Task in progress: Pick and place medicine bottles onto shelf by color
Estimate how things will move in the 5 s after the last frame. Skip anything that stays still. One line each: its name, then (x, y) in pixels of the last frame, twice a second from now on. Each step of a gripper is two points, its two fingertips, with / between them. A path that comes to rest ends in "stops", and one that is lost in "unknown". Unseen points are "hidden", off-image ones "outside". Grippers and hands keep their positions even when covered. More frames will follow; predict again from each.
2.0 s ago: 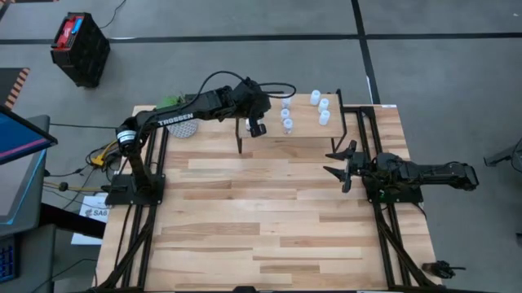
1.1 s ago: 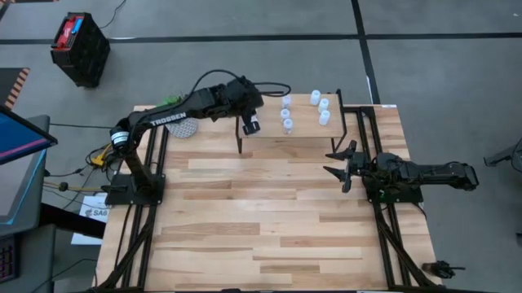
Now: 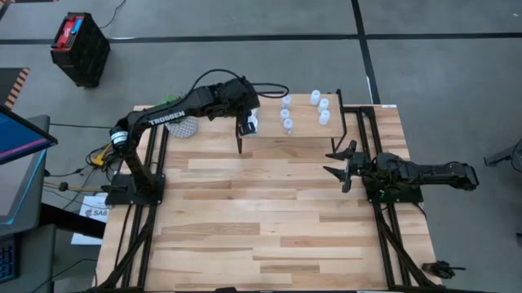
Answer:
robot's left gripper: (250, 107)/(250, 107) (245, 102)/(245, 102) (252, 106)/(252, 106) (249, 107)/(249, 107) (244, 104)/(244, 104) (240, 97)/(240, 97) (235, 94)/(235, 94) (236, 85)/(236, 85) (243, 86)/(243, 86) (246, 99)/(246, 99) (240, 98)/(240, 98)

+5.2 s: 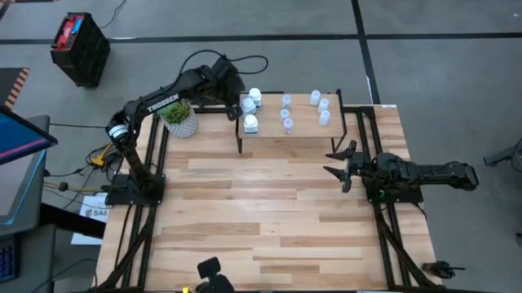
robot's left gripper: (239, 100)/(239, 100) (234, 106)/(234, 106) (239, 111)/(239, 111) (241, 107)/(241, 107) (244, 104)/(244, 104) (238, 123)/(238, 123) (245, 132)/(245, 132) (251, 128)/(251, 128) (250, 125)/(250, 125) (248, 129)/(248, 129) (222, 142)/(222, 142)

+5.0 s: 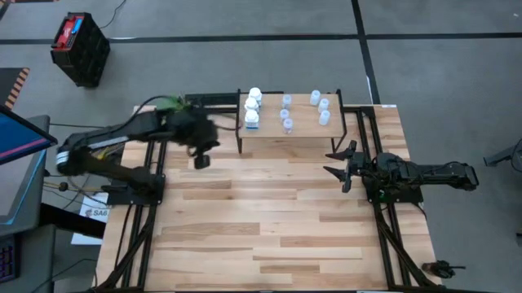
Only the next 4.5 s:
robot's left gripper: (222, 142)/(222, 142) (202, 155)/(202, 155) (203, 165)/(203, 165) (207, 178)/(207, 178) stops

